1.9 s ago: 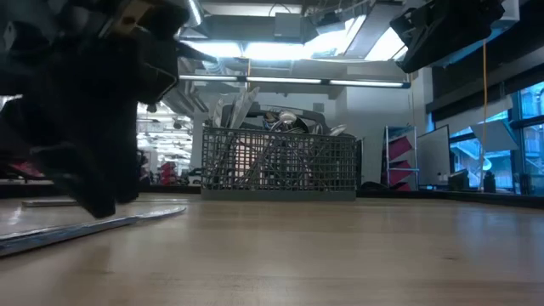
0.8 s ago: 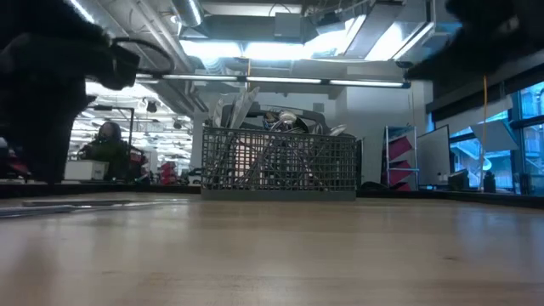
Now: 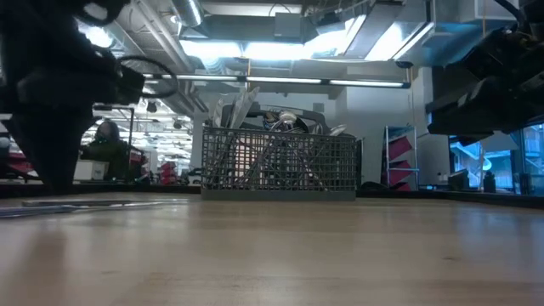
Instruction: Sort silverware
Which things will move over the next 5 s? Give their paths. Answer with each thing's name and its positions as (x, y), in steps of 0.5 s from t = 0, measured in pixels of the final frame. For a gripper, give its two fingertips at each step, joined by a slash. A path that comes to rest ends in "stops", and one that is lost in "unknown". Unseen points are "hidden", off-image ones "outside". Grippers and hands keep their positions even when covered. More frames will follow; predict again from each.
silver table knife: (72, 209) (72, 209) (72, 209) (72, 209) (72, 210) (72, 210) (61, 209) (173, 167) (229, 106) (218, 112) (220, 141)
robot's left gripper: (60, 188)/(67, 191) (68, 204)/(74, 208) (71, 204)/(79, 208) (80, 196)/(90, 197) (72, 211)/(81, 215) (81, 221)/(83, 222) (102, 209)/(105, 209) (199, 159)/(202, 157) (242, 84)/(244, 82) (224, 86)/(227, 85) (228, 115)/(231, 114)
robot's right gripper: (428, 129)/(428, 130) (423, 118)/(423, 119) (426, 93)/(425, 93) (427, 101)/(427, 101) (428, 104)/(428, 105) (429, 104)/(428, 105) (431, 103)/(430, 104) (431, 103)/(430, 103) (434, 96)/(433, 97) (441, 68)/(440, 69) (446, 61)/(445, 62)

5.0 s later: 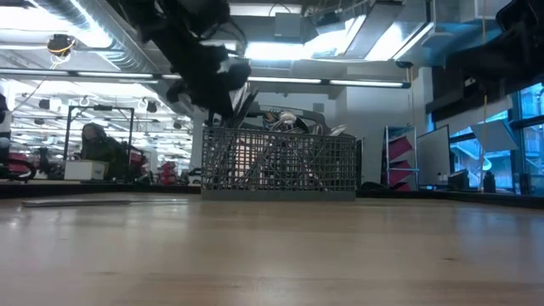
robot's left gripper: (228, 115)/(231, 114) (225, 123)/(228, 123) (216, 112)/(223, 112) (216, 99)/(225, 90) (156, 117)/(165, 109) (153, 123)/(162, 117) (138, 169)/(143, 172) (128, 194)/(133, 199) (125, 196)/(131, 200) (115, 209)/(121, 213) (122, 212)/(123, 213)
robot's right gripper: (446, 61)/(445, 62) (445, 69)/(444, 70) (445, 69)/(444, 70) (446, 70)/(445, 71) (445, 65)/(444, 66) (444, 98)/(444, 99) stops

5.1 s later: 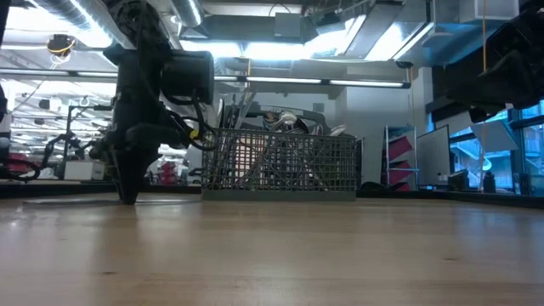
silver table knife: (105, 201) (110, 201) (149, 167) (188, 133) (227, 99) (227, 116) (226, 133) (226, 143) stops
robot's left gripper: (126, 211)/(127, 211) (135, 205)/(137, 206) (192, 181)/(194, 180) (273, 95)/(274, 92) (244, 57)/(246, 55) (236, 101)/(239, 100) (230, 101)/(240, 98) (182, 50)/(185, 41) (156, 59)/(154, 51) (147, 89)/(149, 84) (147, 89)/(149, 84)
robot's right gripper: (447, 101)/(446, 102) (447, 101)/(446, 102) (447, 101)/(446, 102) (447, 102)/(446, 102) (447, 103)/(446, 104) (447, 102)/(446, 103) (446, 97)/(445, 98) (438, 88)/(437, 88) (434, 92)/(433, 92) (434, 88)/(433, 89) (437, 74)/(437, 75)

